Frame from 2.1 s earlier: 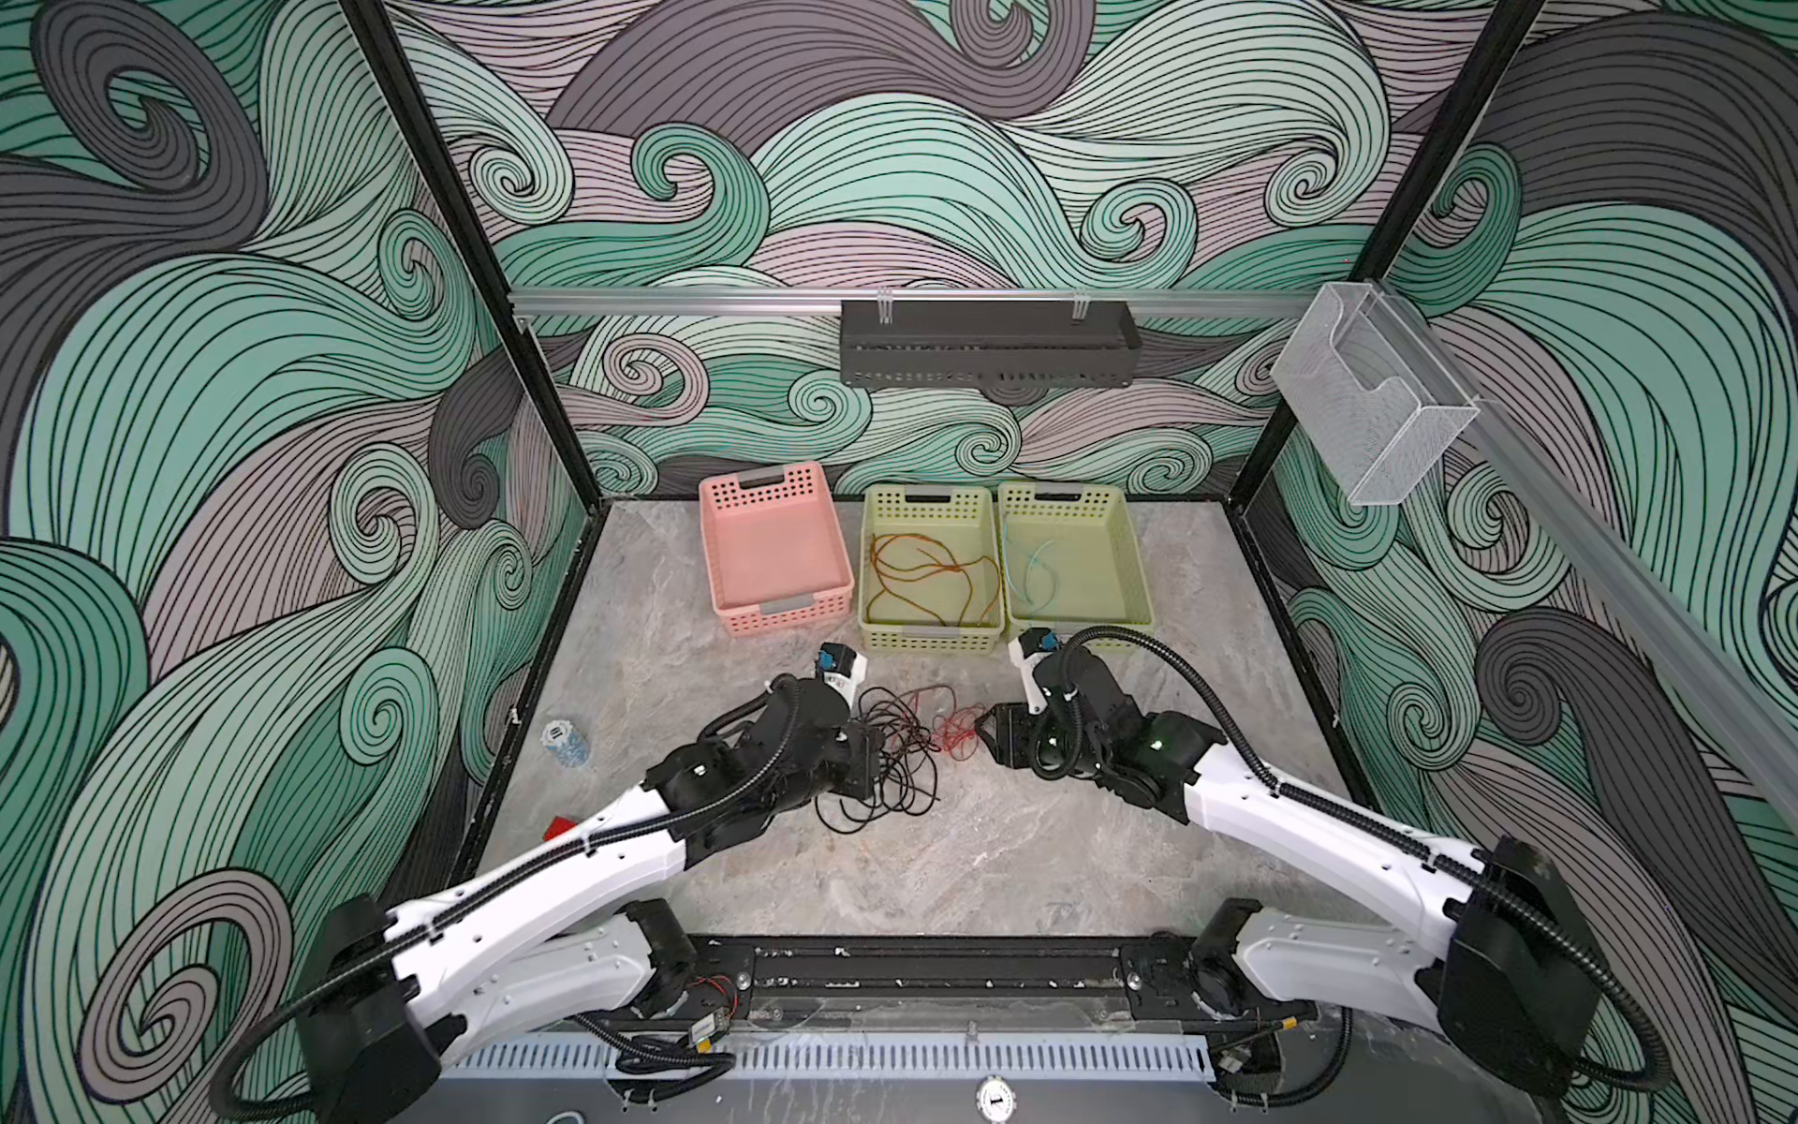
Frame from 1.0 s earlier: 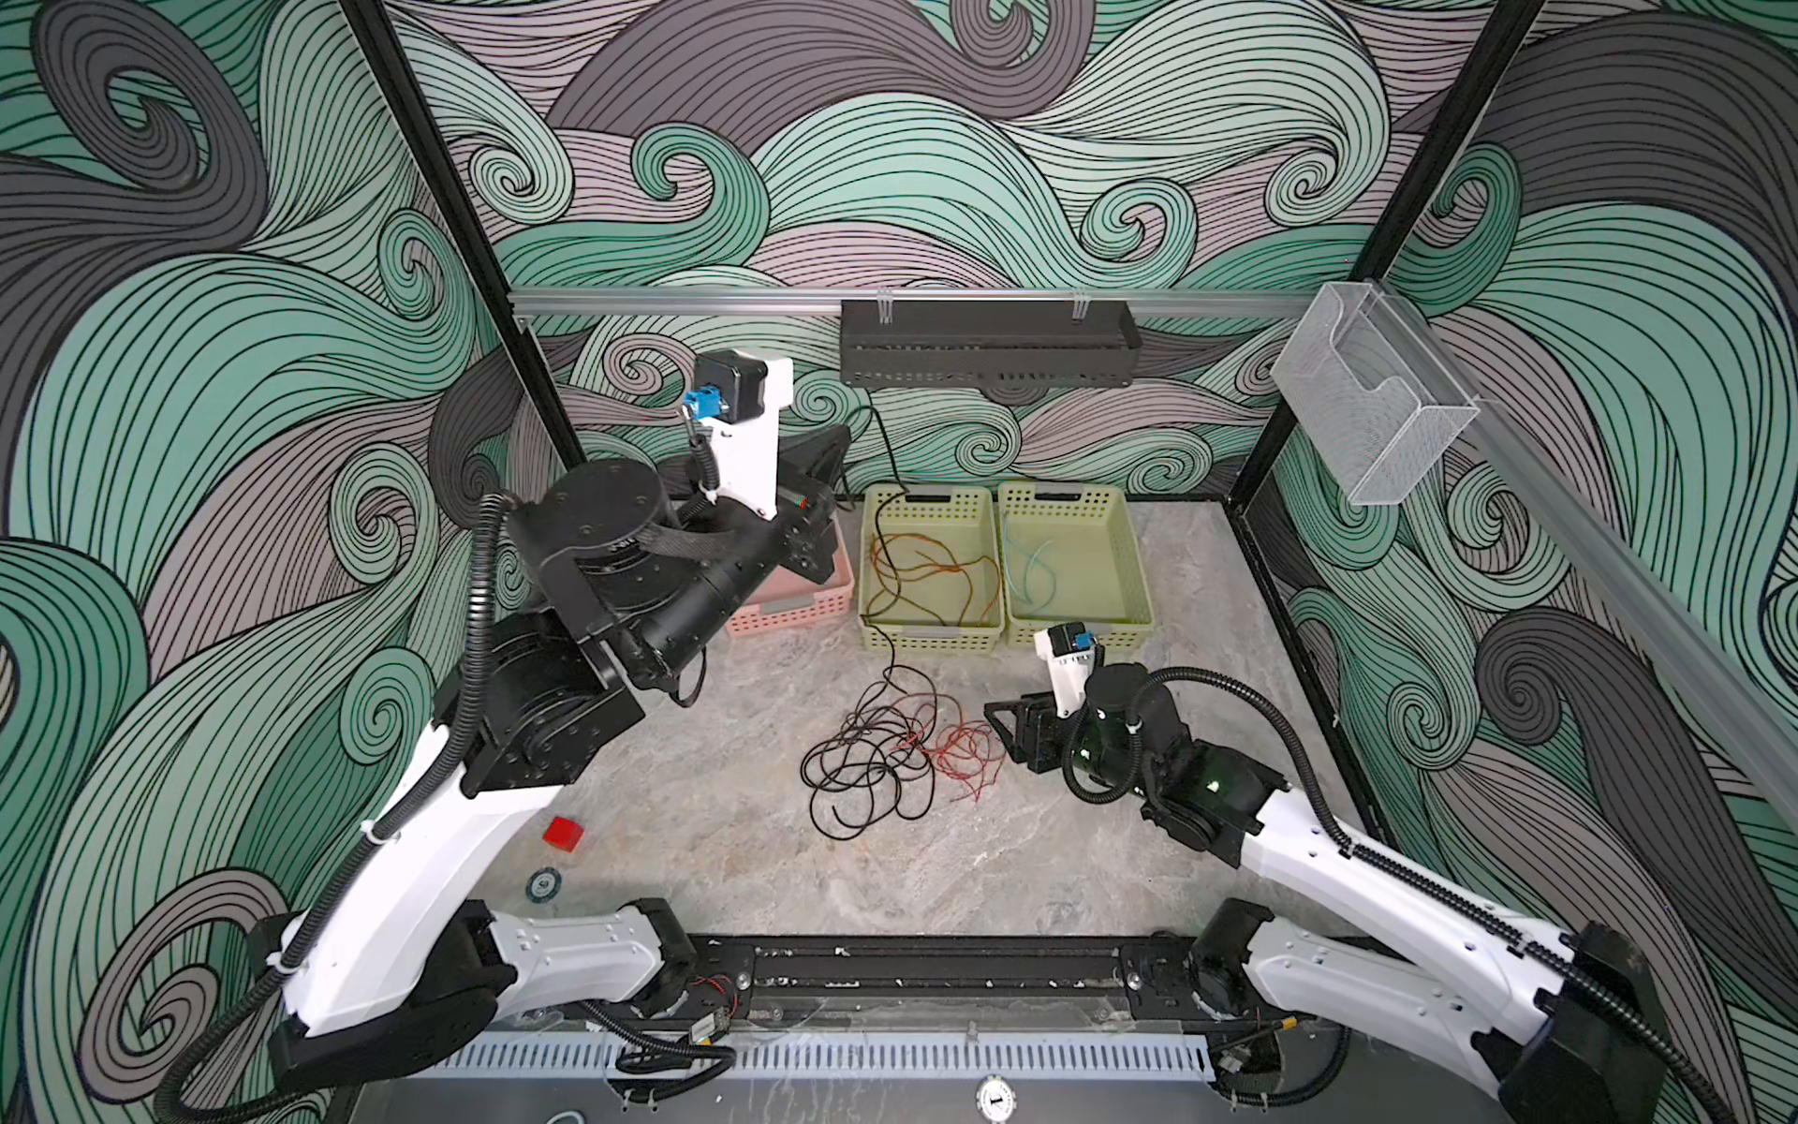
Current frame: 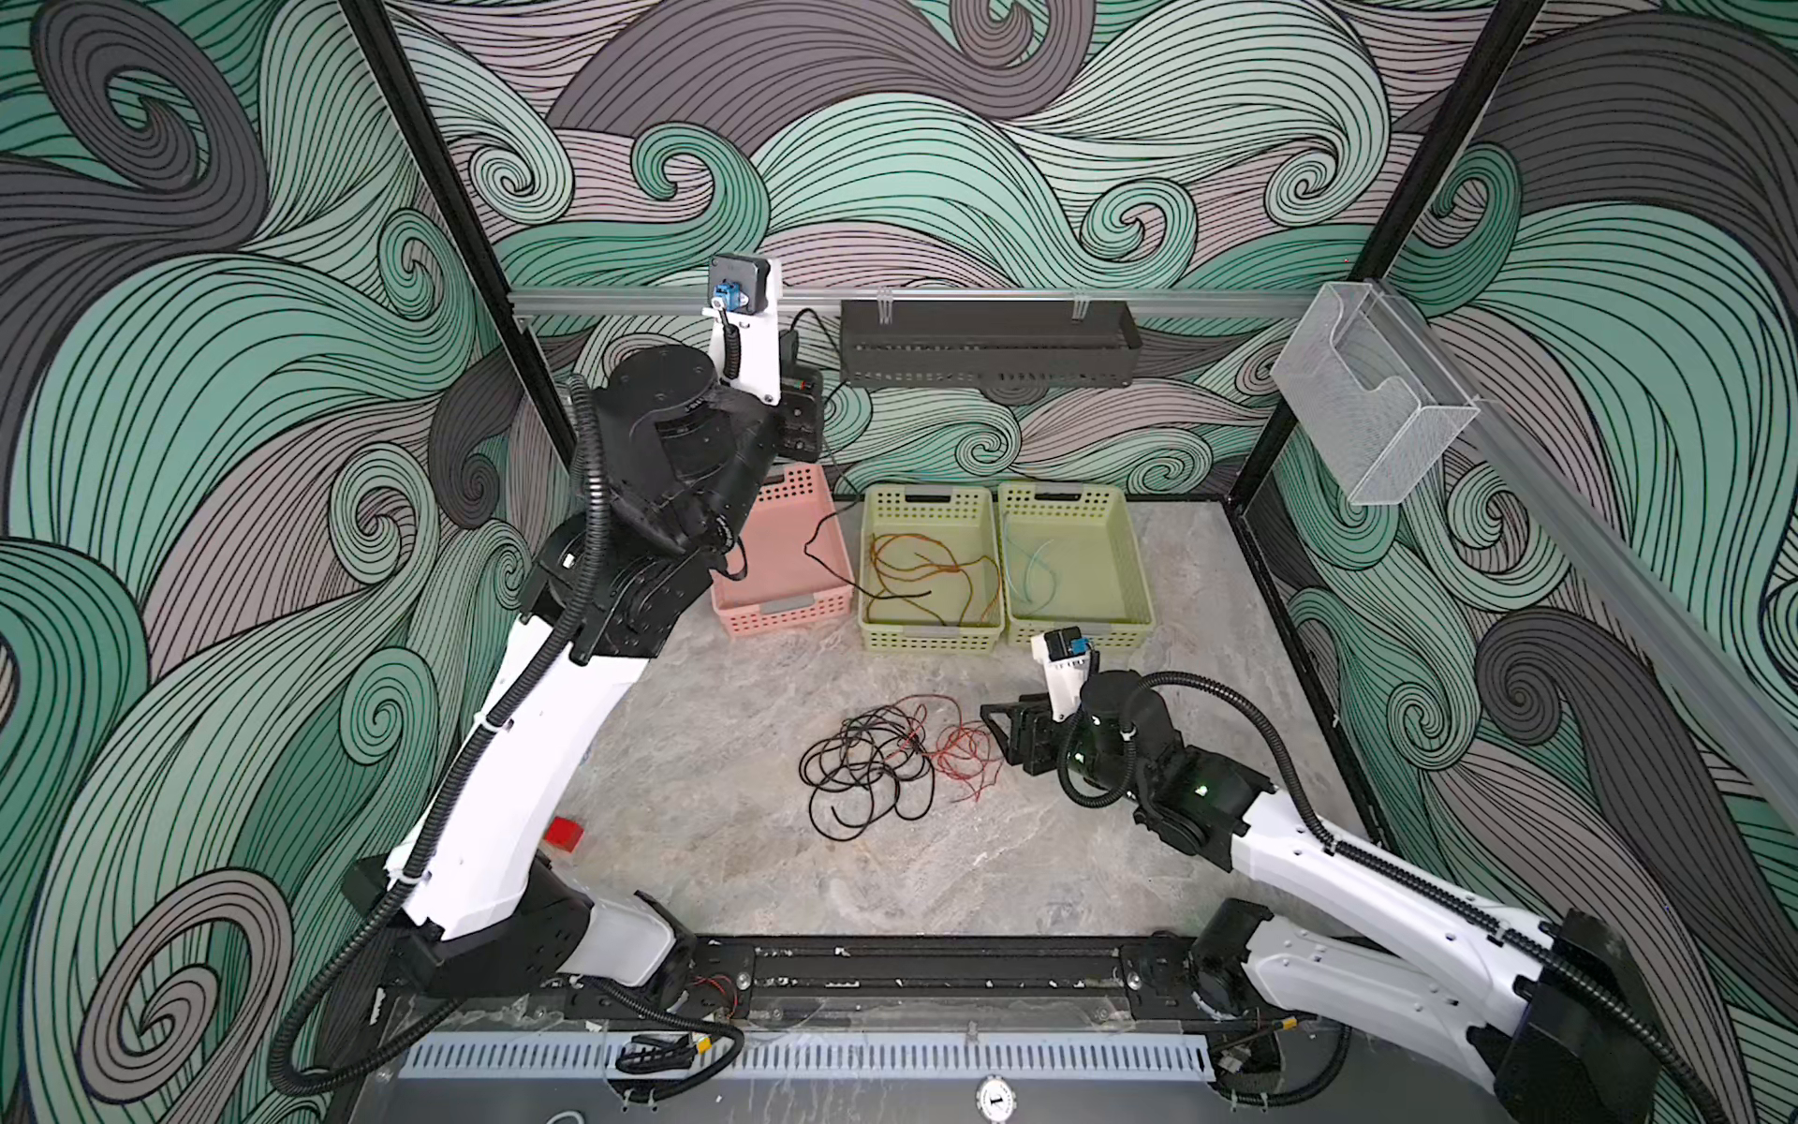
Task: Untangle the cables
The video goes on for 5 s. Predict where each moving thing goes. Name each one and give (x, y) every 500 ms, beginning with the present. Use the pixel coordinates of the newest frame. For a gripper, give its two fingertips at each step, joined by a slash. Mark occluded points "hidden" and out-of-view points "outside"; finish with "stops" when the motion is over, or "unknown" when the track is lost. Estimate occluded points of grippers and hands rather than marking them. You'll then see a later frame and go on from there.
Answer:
black cable: (846, 492) (717, 468) (761, 513) (782, 551) stops
black cable: (863, 778) (863, 778) (863, 778) (863, 778) (863, 778) (863, 778) (863, 778) (870, 774) (890, 750) stops
black cable: (874, 750) (874, 750) (874, 750) (874, 750) (874, 750) (874, 750) (875, 747) (890, 699) (914, 612) (927, 567) (939, 585)
black cable: (882, 753) (882, 753) (882, 753) (882, 753) (882, 753) (882, 753) (883, 753) (894, 745) (937, 707) (951, 695) (959, 703)
black cable: (871, 762) (871, 762) (871, 762) (871, 762) (871, 762) (871, 762) (872, 761) (885, 750) (927, 701) (936, 685) (950, 698)
red cable: (952, 742) (952, 742) (952, 742) (952, 742) (952, 742) (952, 742) (953, 742) (959, 742) (977, 739) (1000, 739) (1001, 740)
left gripper: (818, 371)/(818, 385) (726, 352)/(731, 366) (748, 411)/(752, 428) (772, 449)/(777, 484) (846, 596)/(837, 638) (833, 749)/(830, 782) (823, 770)/(820, 801) (816, 769)/(810, 803) (837, 755)/(828, 795) (884, 710)/(866, 755) (922, 711)/(903, 754)
right gripper: (983, 708)/(997, 736) (981, 713)/(995, 739) (978, 720)/(992, 744) (982, 722)/(994, 745) (992, 725)/(1003, 747) (935, 718)/(946, 750) (895, 732)/(908, 762) (914, 662)/(923, 678) (935, 558)/(943, 572) (956, 516)/(965, 530) (968, 535)/(976, 549)

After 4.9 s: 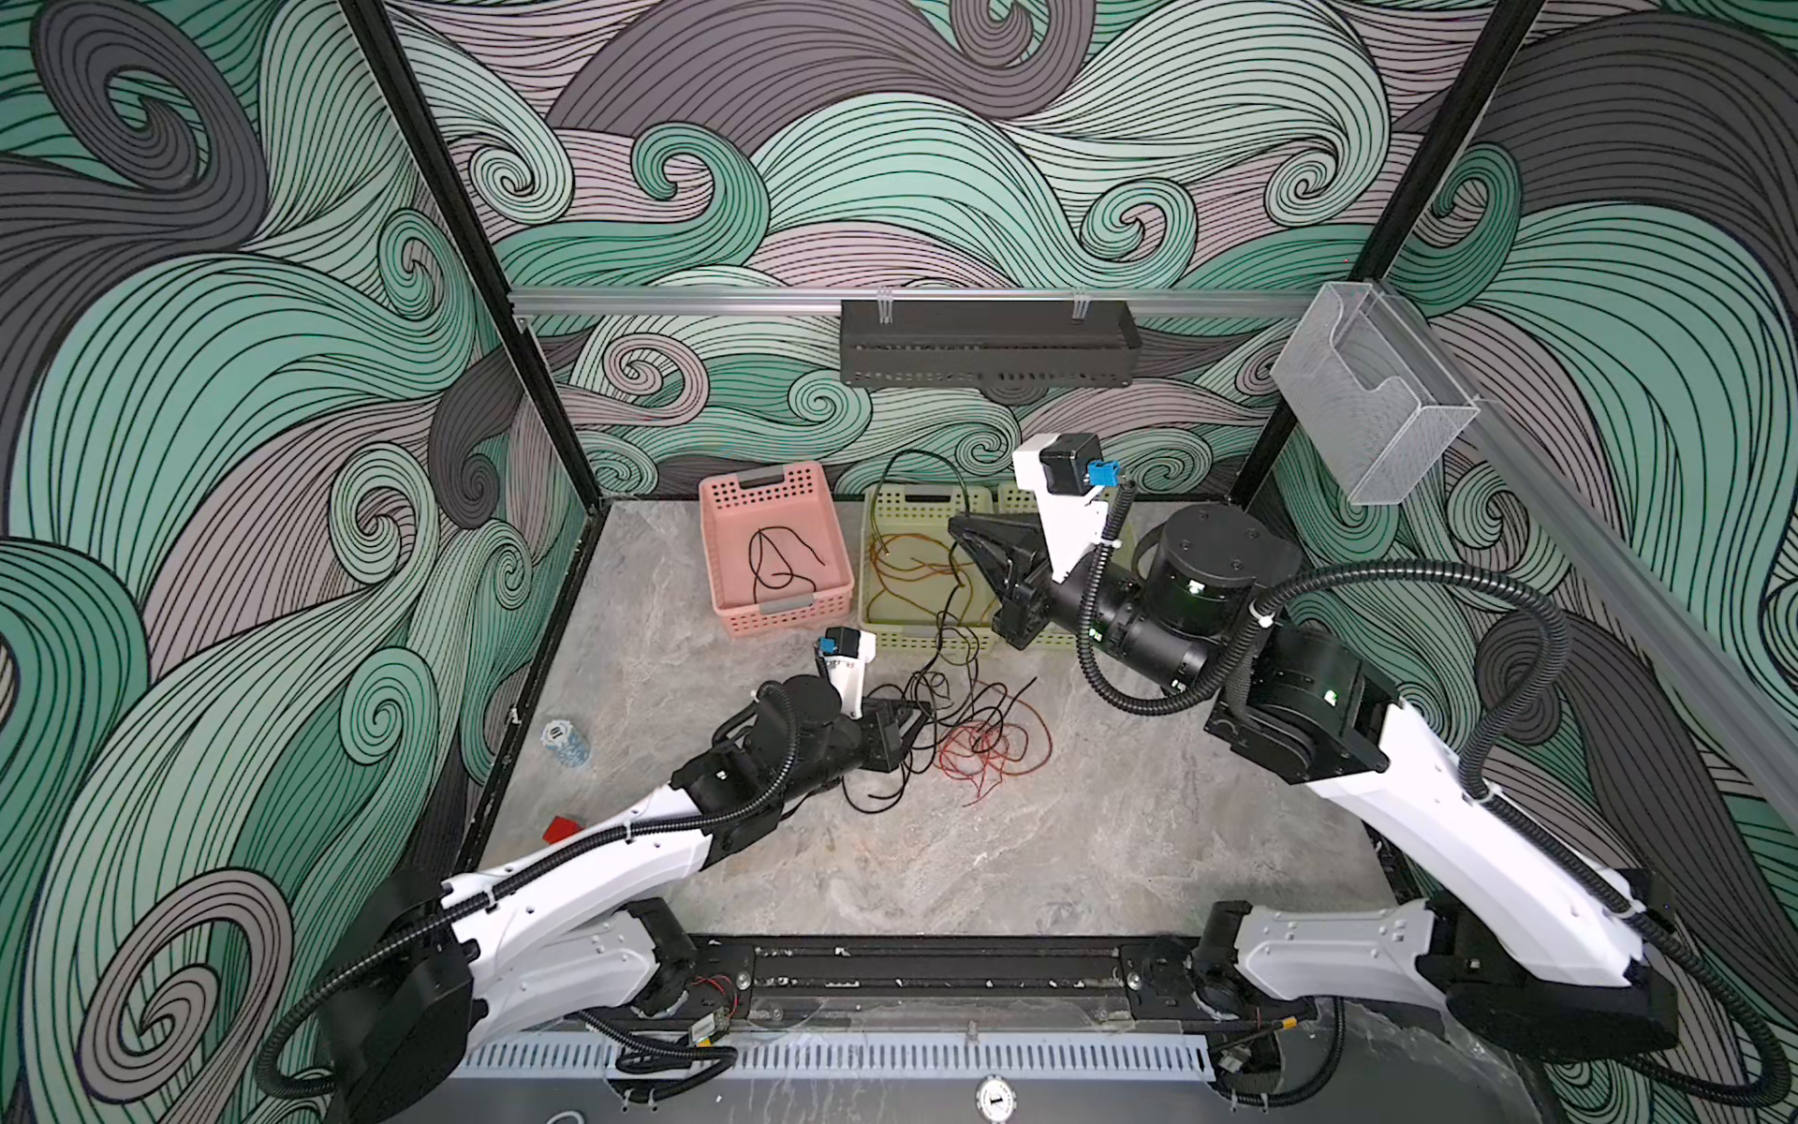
black cable: (888, 745) (882, 748) (873, 750) (854, 730) (810, 589) (778, 525) (766, 549) (764, 563) stops
black cable: (924, 576) (992, 625) (998, 728) stops
black cable: (947, 694) (963, 712) (992, 722) stops
left gripper: (927, 705)/(905, 753) (904, 729)/(898, 757) (891, 713)/(885, 732) (890, 693)/(885, 710) (840, 553)/(836, 570) (808, 469)/(807, 484) (804, 483)/(806, 513) (873, 653)/(869, 689) (942, 696)/(934, 725) (965, 695)/(956, 720) (966, 692)/(958, 717)
right gripper: (950, 523)/(958, 537) (1036, 589)/(1044, 607) (1060, 733)/(1066, 766) (1065, 730)/(1079, 784) (1061, 724)/(1077, 784) (1059, 722)/(1076, 784) (1052, 731)/(1069, 786) (1008, 718)/(1020, 758) (1005, 732)/(1013, 764) (1008, 732)/(1015, 760) (1008, 721)/(1017, 745)

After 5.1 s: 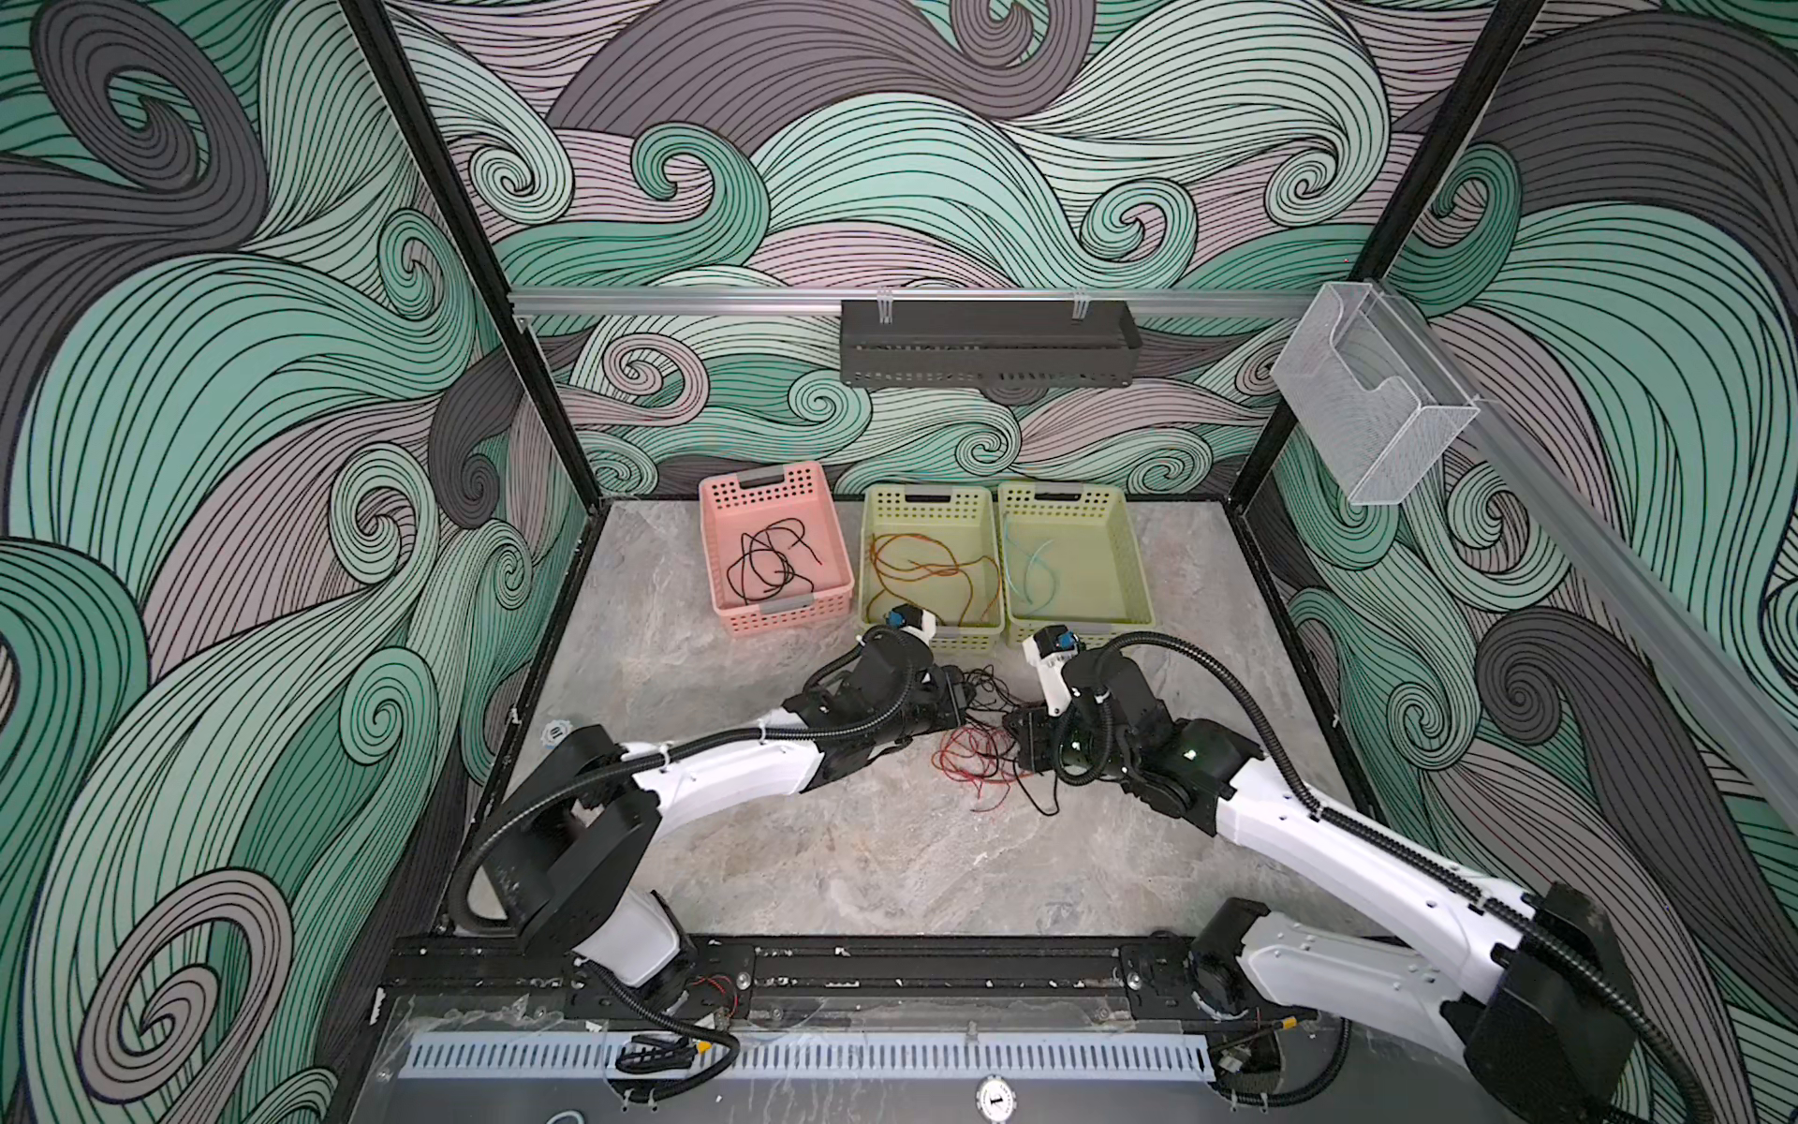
black cable: (1003, 733) (987, 713) (1005, 708) (997, 700) (994, 705) (1008, 694) (1032, 664) (1082, 667) (1093, 584) (1203, 348) (1044, 433)
black cable: (978, 717) (960, 713) (958, 721) (958, 711) (958, 714) (941, 705) (869, 696) (848, 719) (842, 720) (836, 723) (853, 737)
black cable: (994, 725) (977, 718) (989, 724) (986, 714) (986, 719) (980, 717) (957, 702) (1027, 733) (1006, 724) (969, 712) (964, 723)
red cable: (972, 762) (972, 762) (969, 762) (969, 762) (969, 762) (969, 759) (938, 764) stops
red cable: (989, 747) (992, 748) (1023, 750) (1028, 751) (1025, 759) (1028, 756) (1013, 744) (1076, 736) stops
left gripper: (966, 691)/(958, 717) (908, 690)/(896, 740) (798, 712)/(805, 770) (887, 721)/(870, 768) (955, 702)/(935, 745) (891, 677)/(888, 700) (780, 690)/(783, 707) (764, 711)/(770, 728) (759, 712)/(767, 729) (762, 729)/(770, 745) (771, 709)/(776, 751)
right gripper: (1008, 719)/(1017, 742) (994, 695)/(1005, 712) (1030, 671)/(1038, 688) (1013, 666)/(1022, 681) (1000, 674)/(1008, 691) (1051, 658)/(1059, 674) (1117, 628)/(1125, 644) (1178, 597)/(1184, 614) (1199, 524)/(1205, 540) (1298, 301)/(1310, 313) (1135, 351)/(1144, 364)

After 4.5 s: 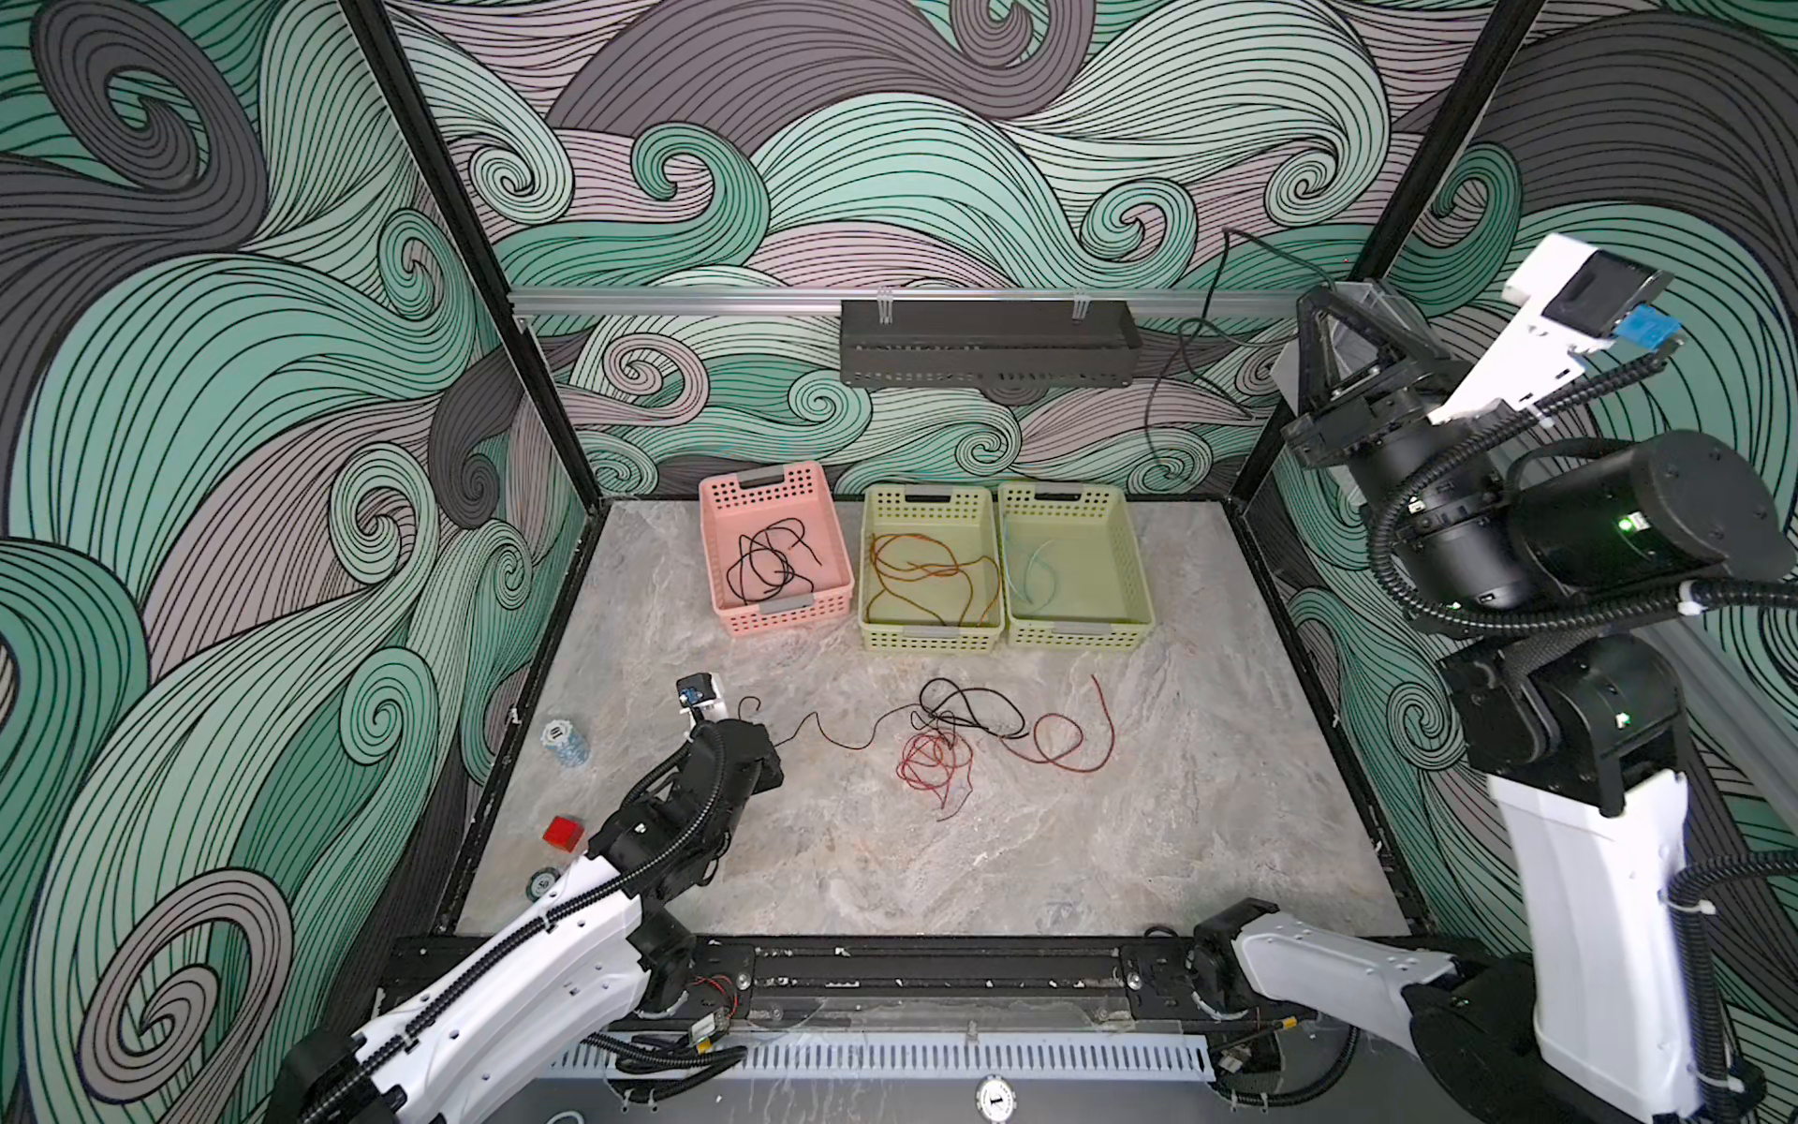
black cable: (1214, 343) (1054, 427) (930, 517) (860, 505) (785, 507) (770, 559) stops
black cable: (834, 722) (852, 736) (865, 747) (865, 747) (865, 747) (865, 747) (865, 747) (865, 747) (865, 747) (871, 742) (840, 694)
red cable: (935, 764) (935, 764) (935, 764) (935, 764) (935, 764) (935, 764) (935, 764) (935, 764) (935, 764) (927, 762) (885, 750)
left gripper: (761, 731)/(770, 745) (771, 710)/(776, 751) (770, 700)/(773, 762) (724, 726)/(730, 794) (712, 731)/(717, 801) (719, 731)/(725, 801) (798, 736)/(790, 790) (888, 719)/(885, 759) (927, 736)/(916, 770) (916, 736)/(905, 759) (865, 652)/(860, 672)
right gripper: (1309, 298)/(1320, 309) (1145, 348)/(1155, 361) (975, 399)/(983, 413) (863, 391)/(871, 406) (815, 420)/(822, 436) (798, 511)/(812, 542) (947, 660)/(972, 705) (975, 753)/(994, 790) (983, 762)/(1003, 795) (994, 756)/(1006, 781) (1056, 731)/(1059, 753)

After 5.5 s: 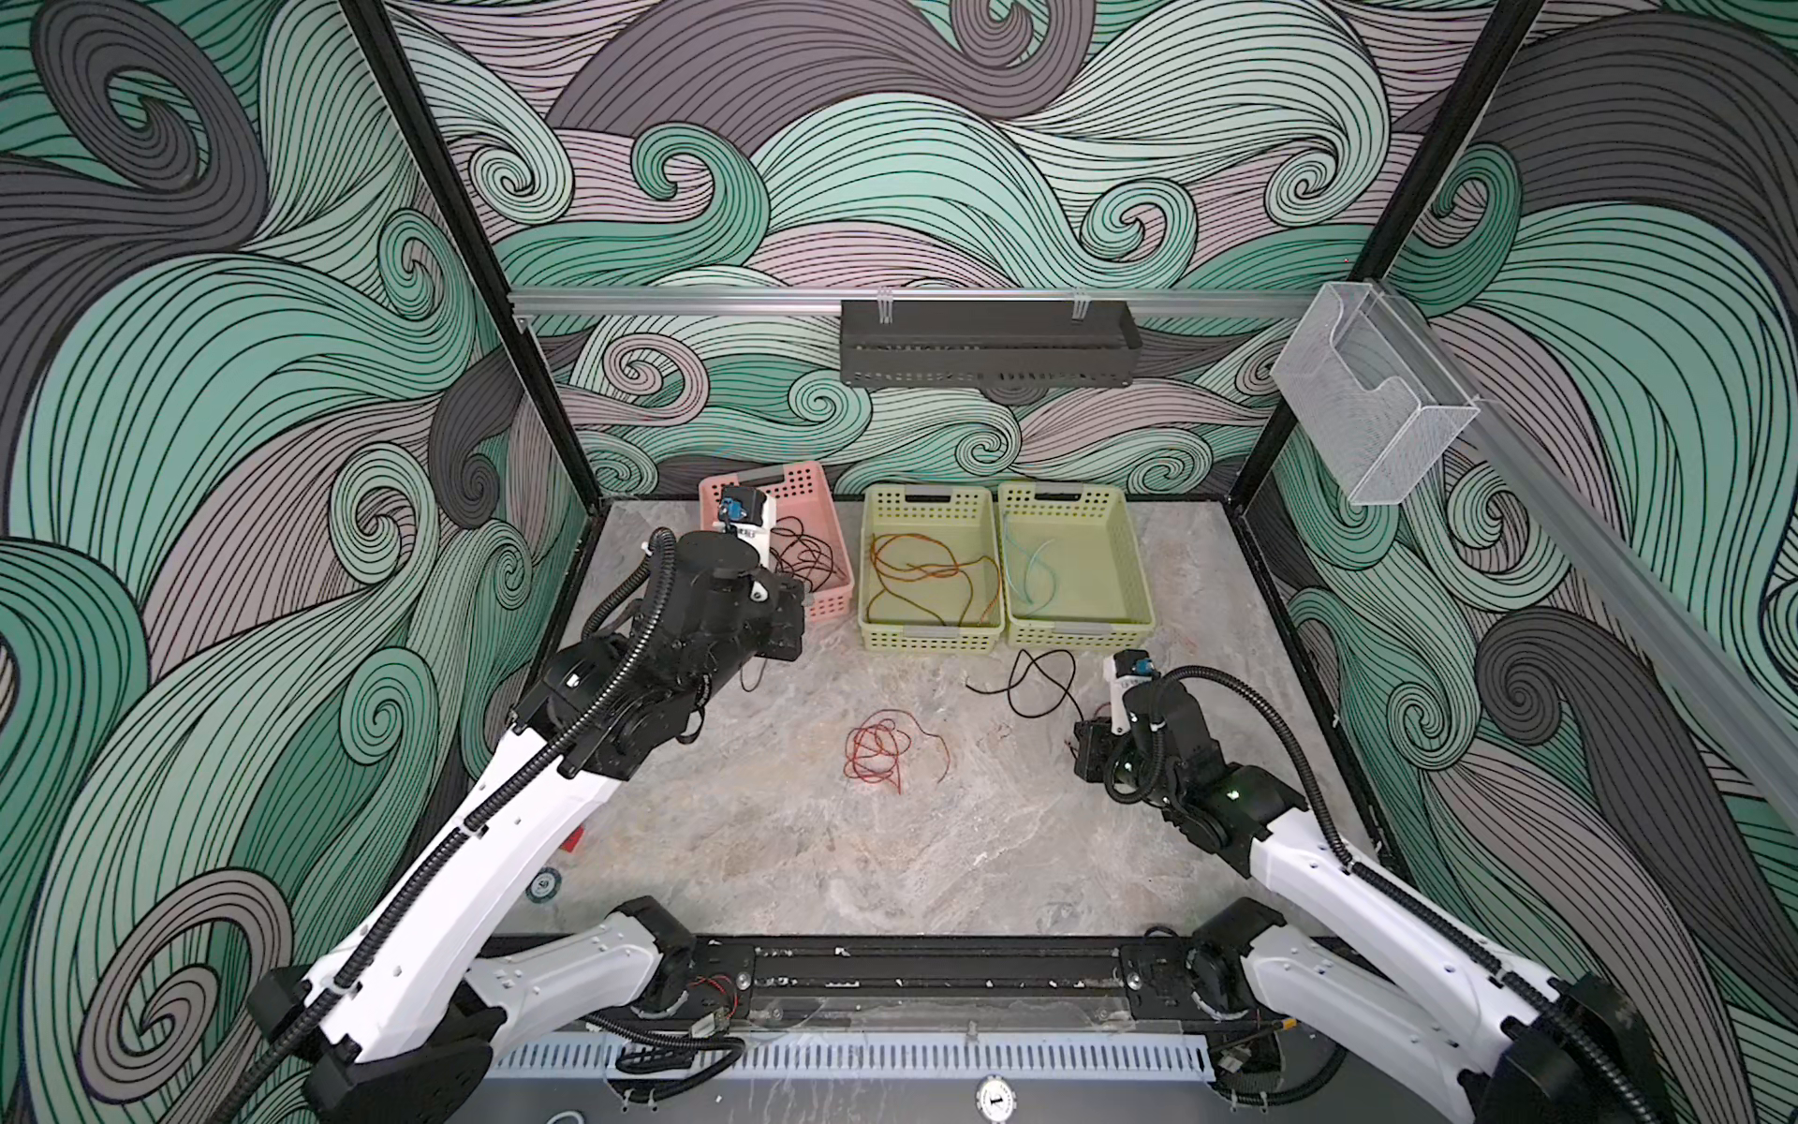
black cable: (759, 646) (767, 608) (764, 556) stops
black cable: (1031, 686) (1031, 686) (1031, 686) (1031, 686) (1014, 686) (972, 688) (937, 681) (903, 687) (897, 698) (877, 617) (871, 594)
red cable: (891, 750) (891, 750) (891, 750) (891, 750) (891, 750) (890, 750) (886, 750) (885, 750) (885, 750) (868, 714) (860, 706)
red cable: hidden hidden hidden hidden (1070, 747) (1014, 742) (972, 737) (923, 739) (921, 749) (909, 753) (898, 741)
left gripper: (801, 604)/(798, 621) (803, 556)/(801, 573) (790, 483)/(790, 500) (804, 466)/(806, 509) (792, 570)/(787, 618) (782, 648)/(767, 702) (791, 676)/(764, 740) (853, 680)/(820, 737) (860, 651)/(846, 673) (840, 566)/(831, 580) (835, 534)/(826, 551)
right gripper: (1076, 731)/(1079, 753) (1068, 731)/(1073, 753) (1068, 733)/(1073, 753) (1068, 731)/(1076, 750) (1053, 694)/(1062, 711) (1012, 662)/(1020, 676) (972, 641)/(980, 655) (940, 640)/(948, 654) (945, 663)/(983, 708) (954, 700)/(994, 753) (880, 713)/(916, 761)

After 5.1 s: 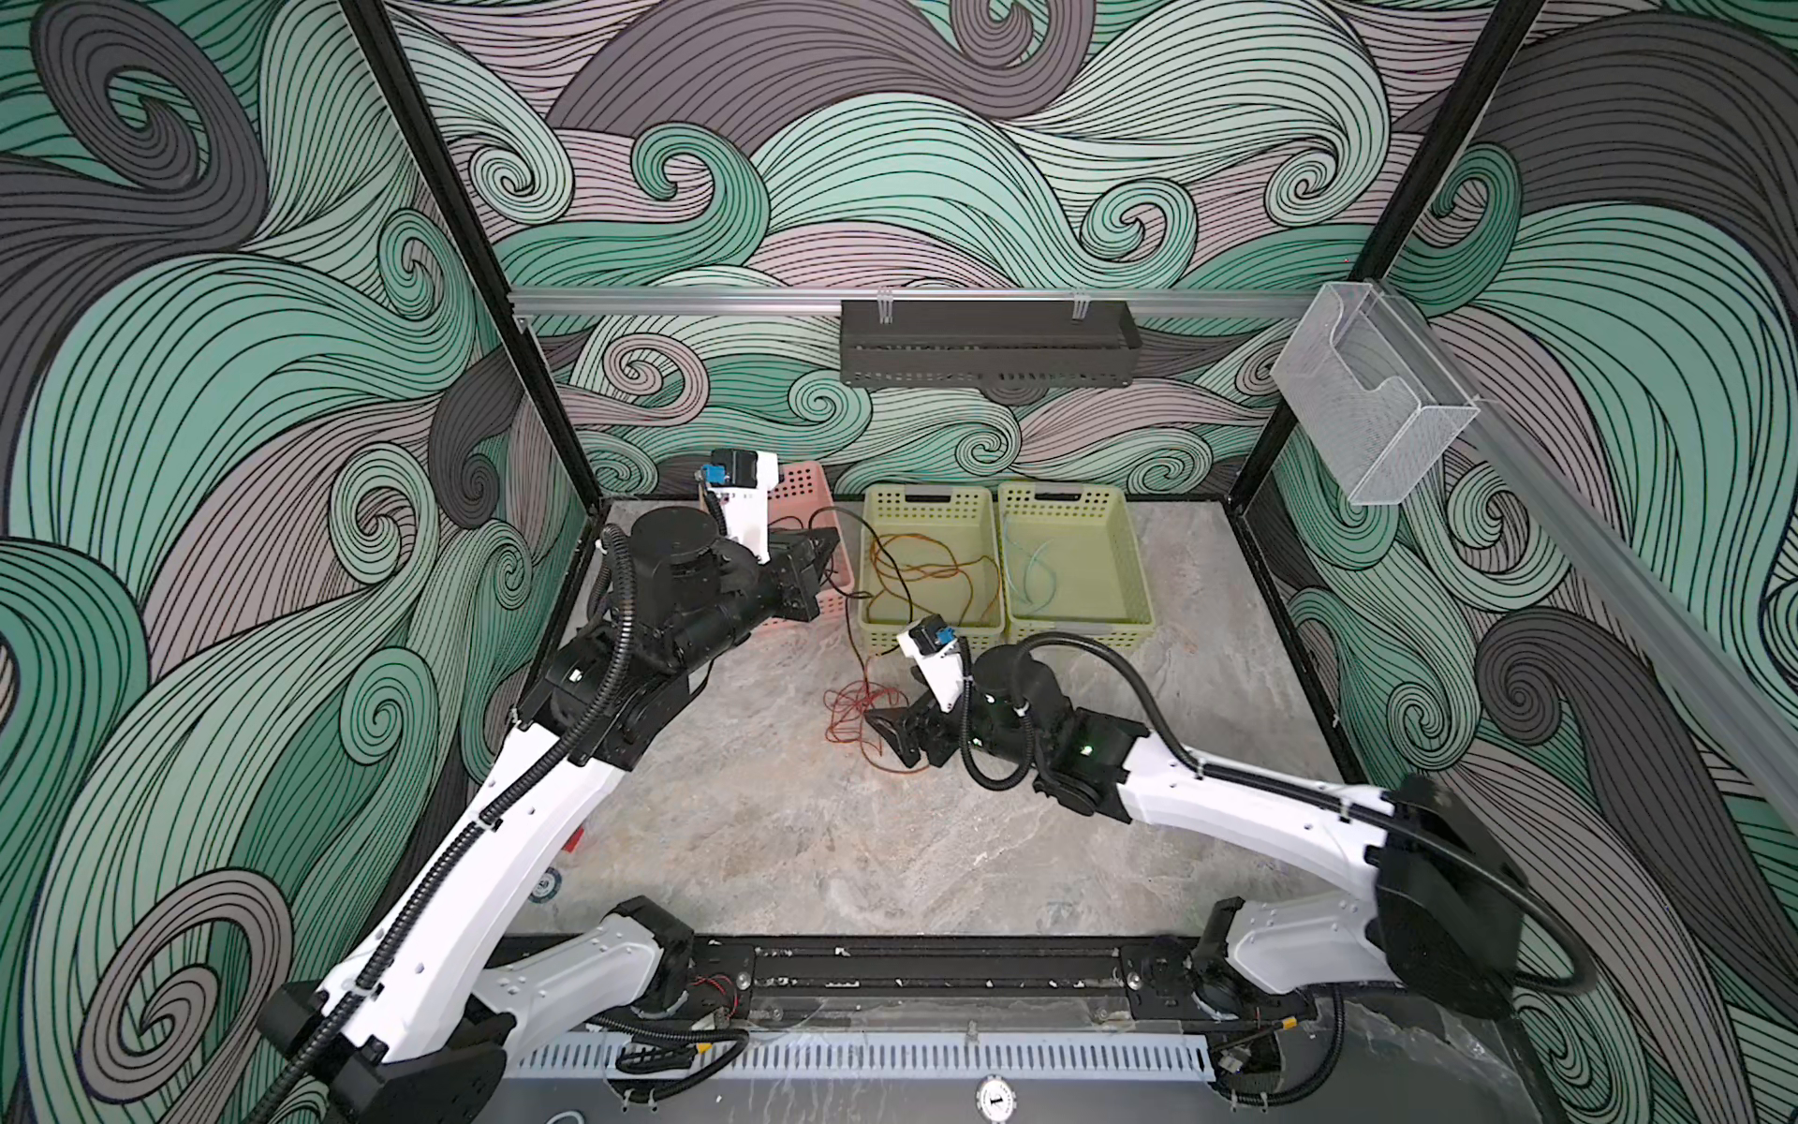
black cable: (871, 593) (848, 587) (812, 514) (801, 446) (804, 452) (792, 513) (798, 557) stops
left gripper: (834, 531)/(826, 548) (809, 520)/(804, 537) (761, 425)/(759, 442) (760, 348)/(757, 365) (767, 353)/(766, 370) (760, 405)/(765, 425) (767, 438)/(775, 474) (817, 541)/(816, 578) (824, 509)/(823, 535) (810, 531)/(796, 560) (790, 517)/(778, 554)
right gripper: (868, 714)/(905, 762) (871, 683)/(899, 728) (902, 710)/(919, 740) (906, 725)/(931, 767) (907, 726)/(937, 771) (929, 730)/(961, 779) (946, 731)/(982, 783) (968, 726)/(1000, 779) stops

